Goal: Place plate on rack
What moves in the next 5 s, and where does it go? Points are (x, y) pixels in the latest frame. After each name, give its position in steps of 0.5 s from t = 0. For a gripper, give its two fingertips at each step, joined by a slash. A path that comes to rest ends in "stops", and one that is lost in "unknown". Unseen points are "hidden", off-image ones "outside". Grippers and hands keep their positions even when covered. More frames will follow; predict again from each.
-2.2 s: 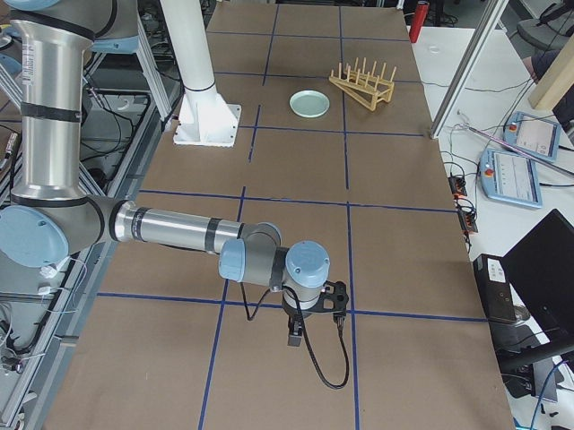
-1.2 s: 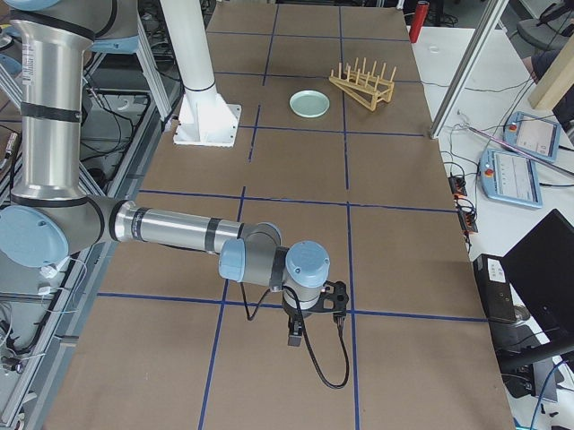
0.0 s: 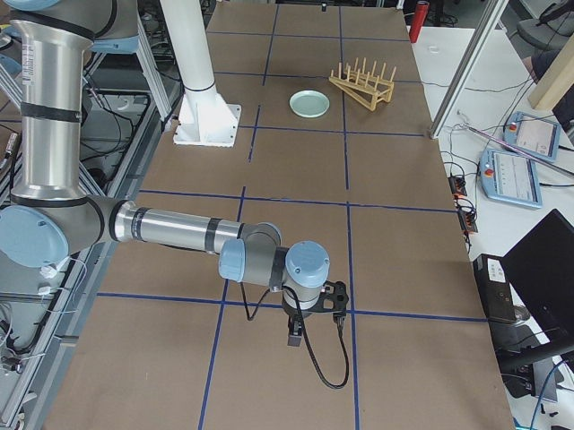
pale green plate: (309, 104) (309, 104) (309, 104) (309, 104) (309, 104) (309, 104) (322, 92) (342, 72) (362, 52) (376, 43) (386, 41)
right gripper: (324, 11)/(324, 4) (321, 47)/(321, 41) (318, 84)/(319, 77) (315, 111)/(316, 104) (312, 115)/(313, 109) (308, 120)/(309, 114) (323, 101)/(323, 98) (348, 71)/(347, 70) (373, 42)/(371, 42) (386, 27)/(384, 28) (394, 22)/(391, 23)

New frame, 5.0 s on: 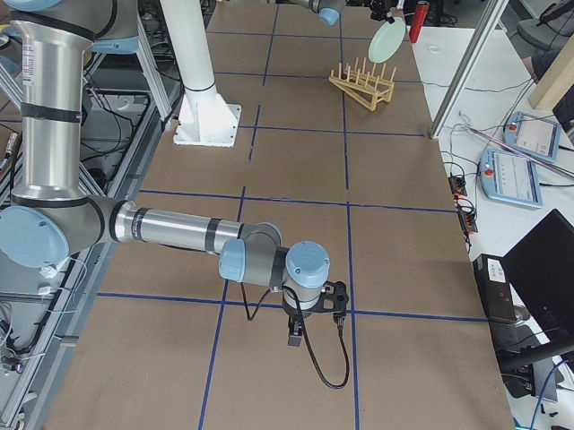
pale green plate: (387, 40) (385, 46) (384, 52) (383, 57) (383, 62) (383, 66) (382, 69) stops
right gripper: (394, 21)/(391, 22) (392, 28)/(390, 29) (391, 35)/(388, 36) (390, 41)/(387, 43) (389, 47)/(387, 48) (389, 44)/(384, 48) (388, 38)/(380, 46) (382, 32)/(373, 40) (362, 24)/(358, 23) (350, 19)/(349, 13) outside

